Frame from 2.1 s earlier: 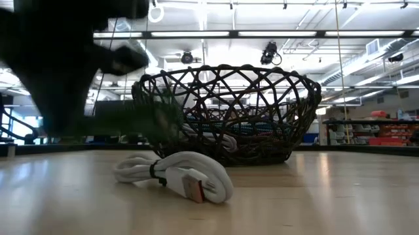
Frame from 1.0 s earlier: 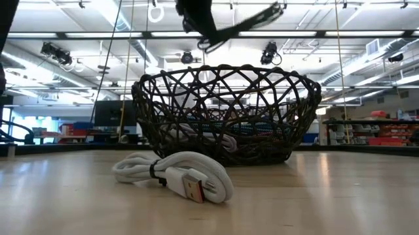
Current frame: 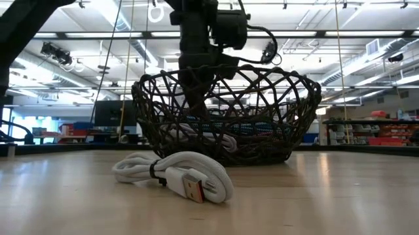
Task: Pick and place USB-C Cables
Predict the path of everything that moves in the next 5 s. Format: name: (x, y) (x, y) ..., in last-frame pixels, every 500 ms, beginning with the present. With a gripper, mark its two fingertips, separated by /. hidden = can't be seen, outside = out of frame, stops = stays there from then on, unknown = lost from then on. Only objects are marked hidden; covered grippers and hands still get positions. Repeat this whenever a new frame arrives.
white coiled USB cable: (173, 176) (173, 176) (173, 176) (173, 176) (173, 176) (173, 176) (173, 176) (172, 176) (171, 176) (163, 175) (161, 175)
robot's left gripper: (197, 119)/(197, 119) (201, 119)/(201, 119) (195, 116)/(197, 114) (179, 38)/(182, 29) outside outside outside outside stops
robot's right gripper: outside outside outside outside outside outside outside/(198, 8) (175, 25)/(208, 67) (207, 180)/(243, 199) (150, 111)/(189, 142) (162, 138)/(194, 157)

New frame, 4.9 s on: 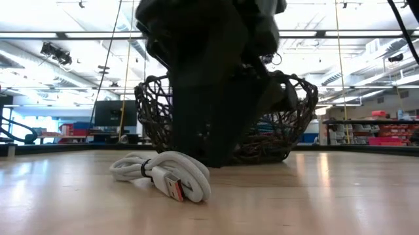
white coiled USB cable: (161, 175) (161, 175) (159, 177) (149, 147) (143, 129) hidden (212, 56) (234, 88) (226, 87) (227, 116) (223, 120)
robot's right gripper: (181, 146)/(210, 162) (151, 134)/(183, 154) (146, 152)/(186, 175) (158, 176)/(163, 179) (105, 27)/(108, 31) outside (208, 64)/(209, 65) (229, 87)/(230, 87) (221, 88)/(222, 88) (223, 115)/(224, 116) (212, 112)/(219, 115)

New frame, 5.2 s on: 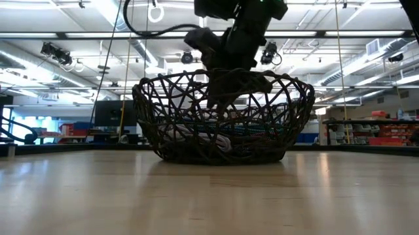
dark woven basket: (224, 117) (224, 117) (224, 117) (224, 117) (224, 117) (223, 115) (221, 113) (220, 110) (218, 105) stops
robot's right gripper: (209, 108)/(217, 113) (211, 58)/(217, 64) (232, 45)/(233, 46) (238, 77)/(238, 77) (231, 115)/(231, 115) (226, 114)/(226, 114) (225, 114)/(225, 114) (223, 113)/(223, 113) (223, 113)/(223, 113) (227, 106)/(227, 106) (231, 57)/(231, 57)

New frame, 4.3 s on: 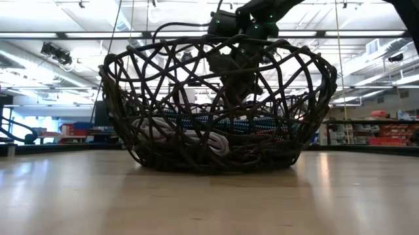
robot's left gripper: outside outside outside outside outside outside outside outside outside (133, 33)/(130, 28) (132, 60)/(128, 55)
robot's right gripper: (224, 113)/(224, 113) (230, 77)/(230, 77) outside outside outside outside outside outside outside outside outside

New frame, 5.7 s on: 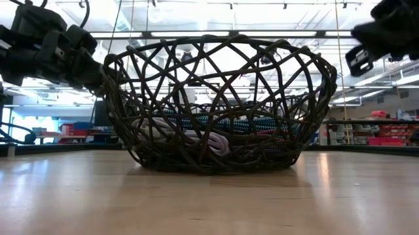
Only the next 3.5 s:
robot's right gripper: (354, 30)/(351, 33) (342, 61)/(339, 63) stops

